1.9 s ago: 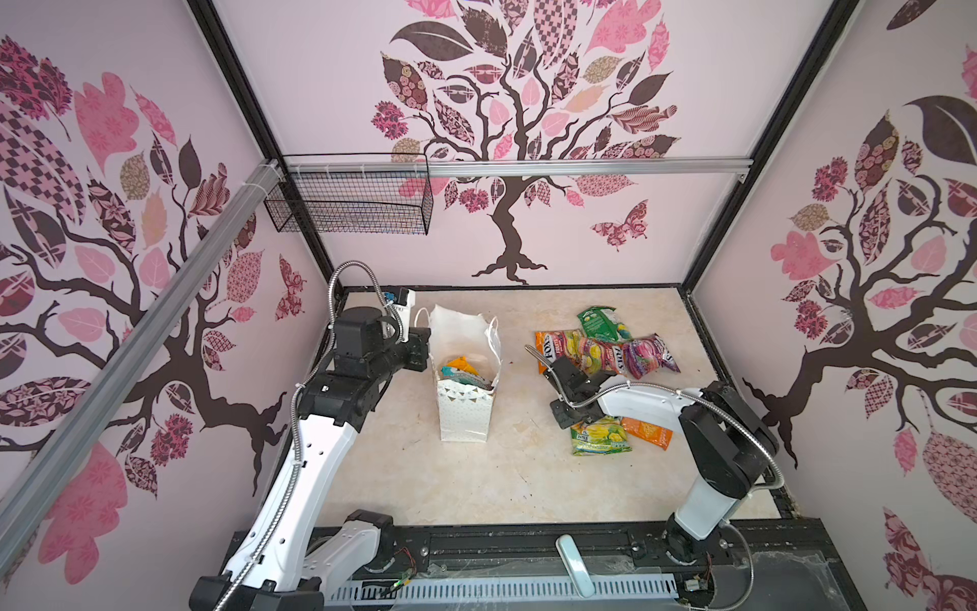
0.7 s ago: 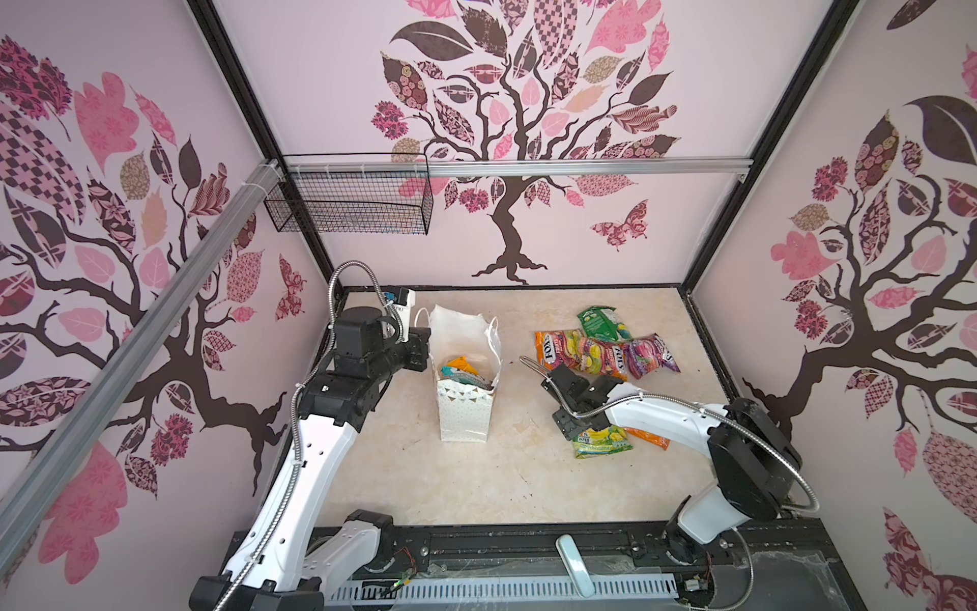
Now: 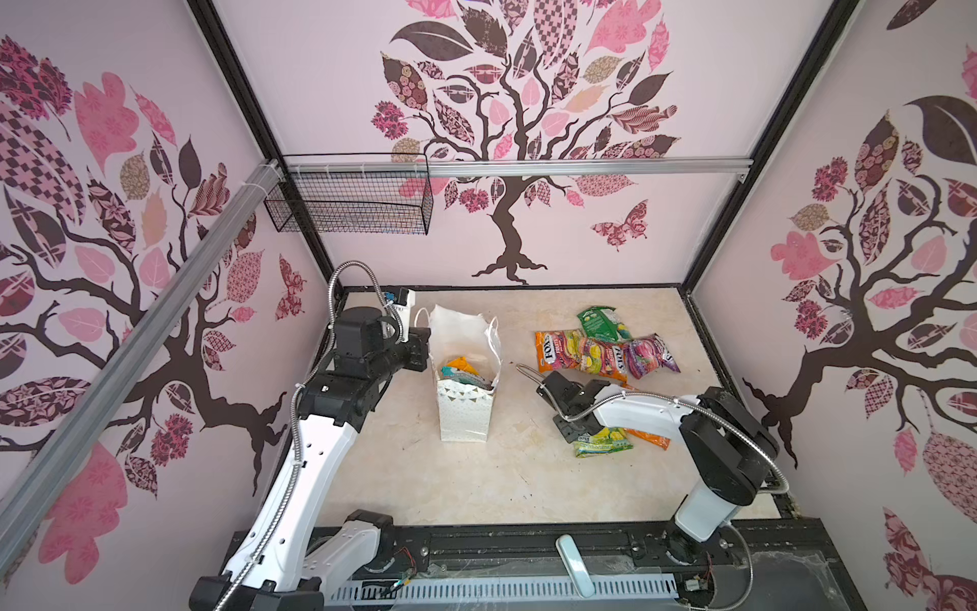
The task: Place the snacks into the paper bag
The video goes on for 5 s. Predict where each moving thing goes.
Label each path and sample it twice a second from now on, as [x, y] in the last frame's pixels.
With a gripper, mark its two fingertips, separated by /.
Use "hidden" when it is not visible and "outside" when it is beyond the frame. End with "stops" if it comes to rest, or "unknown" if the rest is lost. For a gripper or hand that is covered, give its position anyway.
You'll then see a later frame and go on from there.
green and yellow snack packet: [600, 437] [597, 434] [595, 435] [580, 424] [565, 412] [558, 389] [540, 354] [518, 354] [495, 341] [472, 340] [465, 341]
right gripper: [572, 441]/[589, 431] [569, 438]/[583, 431] [568, 434]/[574, 431] [563, 416]/[568, 413] [557, 399]/[562, 396] [550, 374]/[553, 370] [536, 336]/[536, 331] [514, 332]/[516, 327] [487, 321]/[489, 316] [465, 319]/[466, 315] [456, 321]/[457, 316]

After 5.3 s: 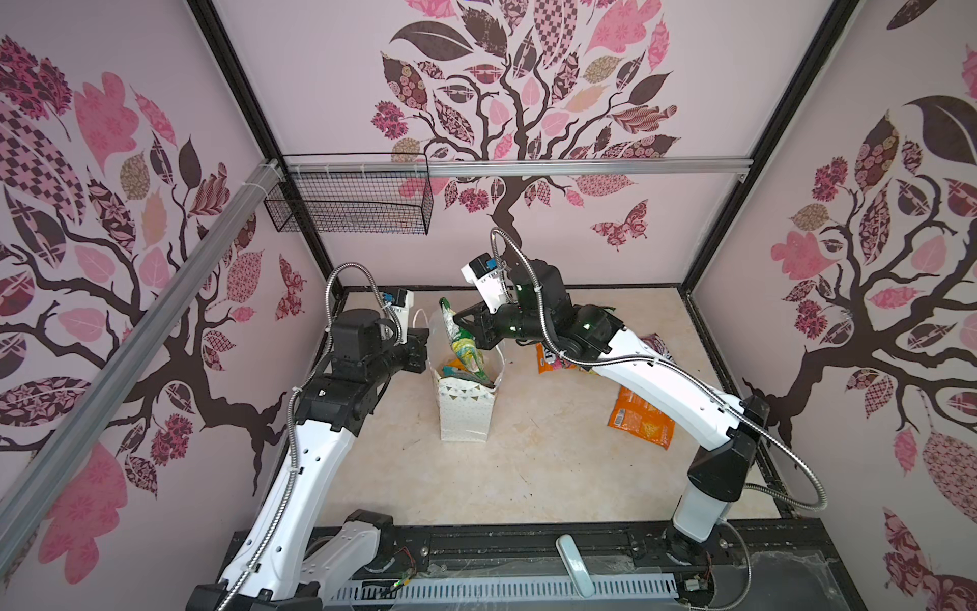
green and yellow snack packet: [464, 342] [470, 353] [475, 364] stops
orange snack packet: [643, 415] [643, 415] [643, 415] [643, 415] [643, 415] [643, 415] [643, 415] [643, 417] [633, 412] [586, 422] [586, 422]
right gripper: [453, 321]/[455, 316] [460, 333]/[462, 328] [457, 333]/[465, 325] [479, 329]/[491, 319] [553, 332]/[564, 321] [605, 372]/[612, 354] [610, 394]/[619, 375] [603, 406]/[612, 386] [594, 405]/[601, 386] [559, 411]/[571, 396] [600, 409]/[611, 397]

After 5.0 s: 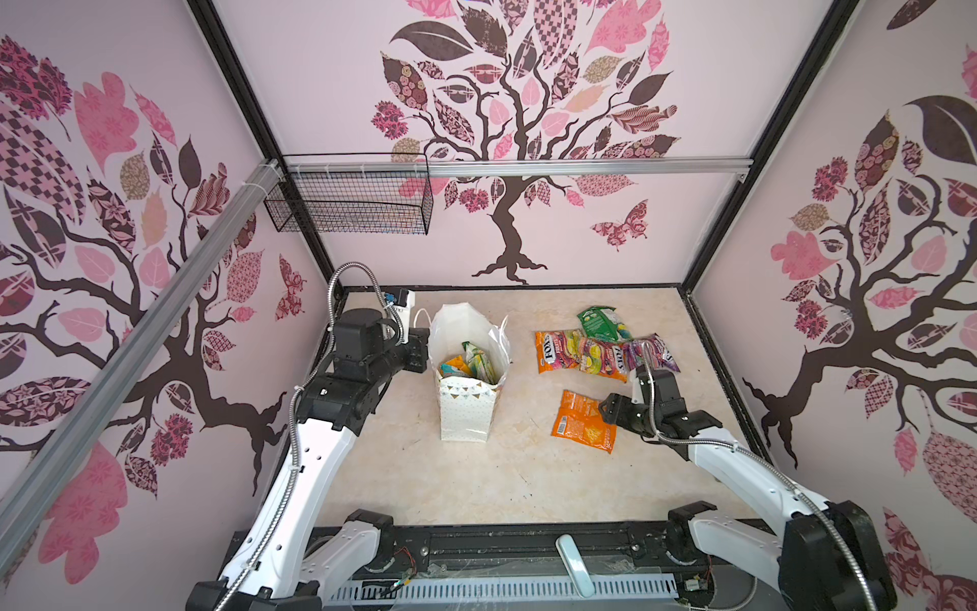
orange snack packet: [586, 422] [586, 422] [586, 422] [582, 419] [585, 417] [584, 404] [581, 381] [576, 348] [558, 316] [531, 310] [505, 320]
right gripper: [600, 409]/[611, 397] [600, 429]/[609, 414] [600, 426]/[609, 414] [603, 425]/[606, 420] [605, 424]/[608, 419] [605, 410]/[608, 405] [602, 384]/[604, 380] [601, 351]/[603, 347] [589, 319]/[590, 314] [562, 311]/[564, 306] [531, 317]/[534, 313]

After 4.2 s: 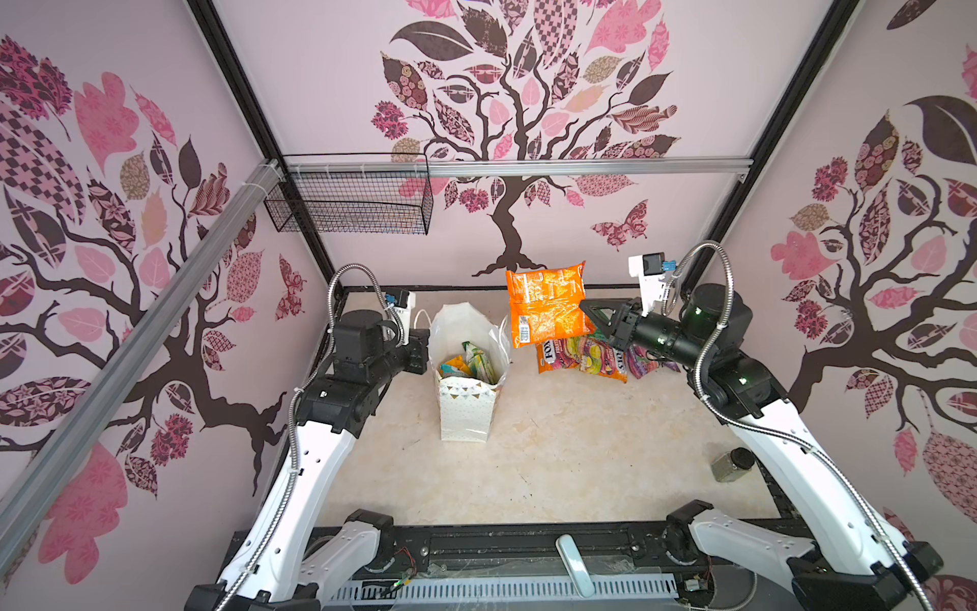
orange snack packet: [547, 304] [520, 314] [494, 324] [475, 333] [481, 341] [487, 348] [490, 356] stops
right gripper: [580, 307]/[582, 302] [550, 313]/[552, 309] [519, 319]/[522, 316] [494, 325]/[498, 322] [494, 333]/[498, 328] [507, 330]/[513, 324] [542, 311]/[550, 304] [568, 316]/[578, 308] [576, 352]/[587, 342] [574, 370]/[587, 360] [569, 375]/[584, 365]

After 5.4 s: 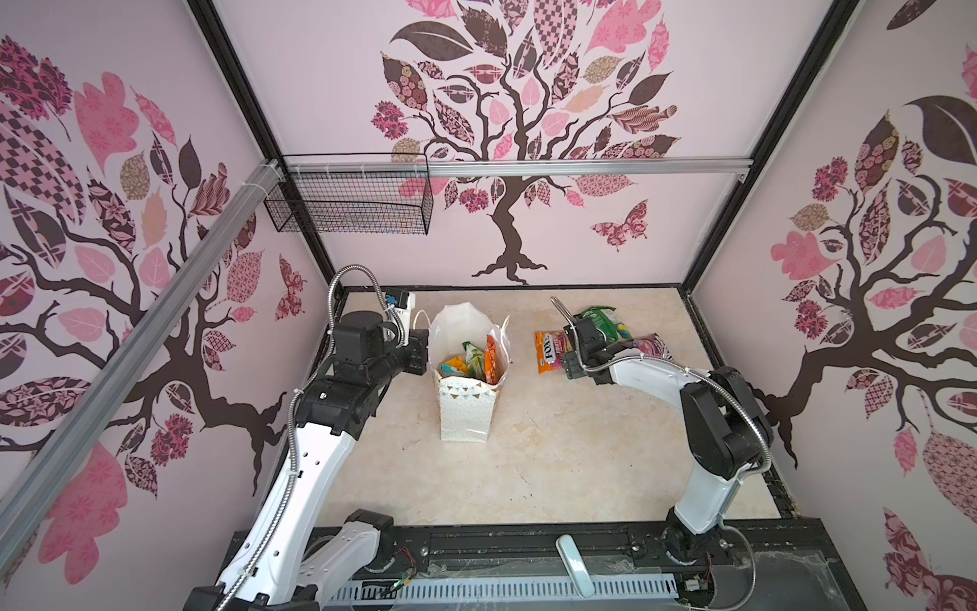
orange and yellow candy packet: hidden hidden hidden [603, 360] [596, 356] [587, 340] [574, 322] [546, 308] [517, 293] [496, 302] [481, 327]
right gripper: [568, 374]/[583, 364] [569, 376]/[585, 365] [571, 376]/[583, 367] [575, 373]/[582, 368] [579, 364]/[584, 360] [582, 344]/[586, 340] [579, 324]/[582, 320] [554, 311]/[556, 306] [528, 297]/[530, 293] [505, 304]/[506, 300] [483, 325]/[485, 321]

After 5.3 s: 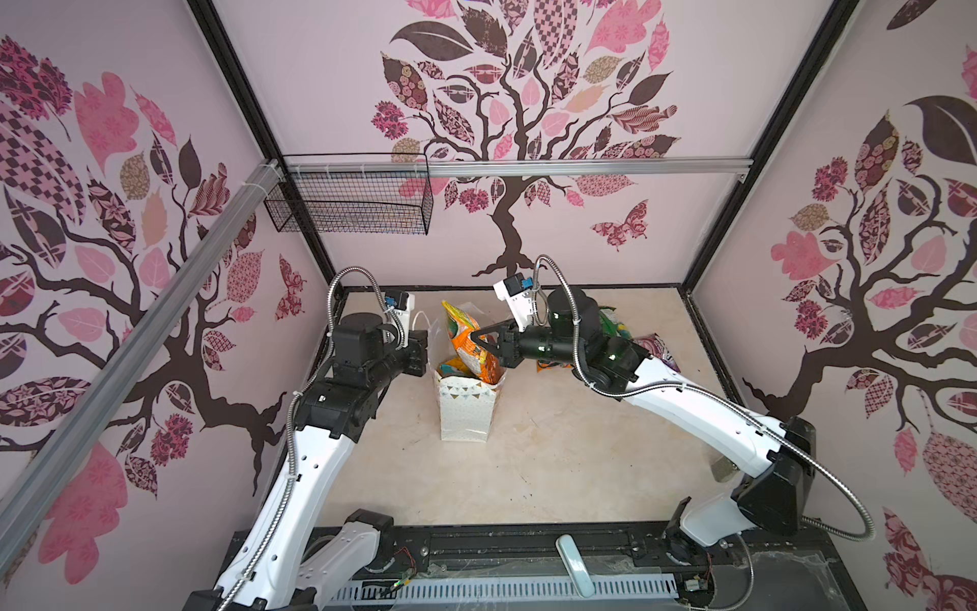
orange and yellow candy packet: [472, 342] [461, 345] [464, 351] [456, 364] stops
right gripper: [470, 338]/[472, 333] [463, 345]/[464, 341] [466, 351]/[467, 347] [466, 354]/[472, 344] [496, 331]/[511, 319] [534, 341]/[545, 328] [573, 351]/[578, 337] [577, 358]/[582, 343] stops

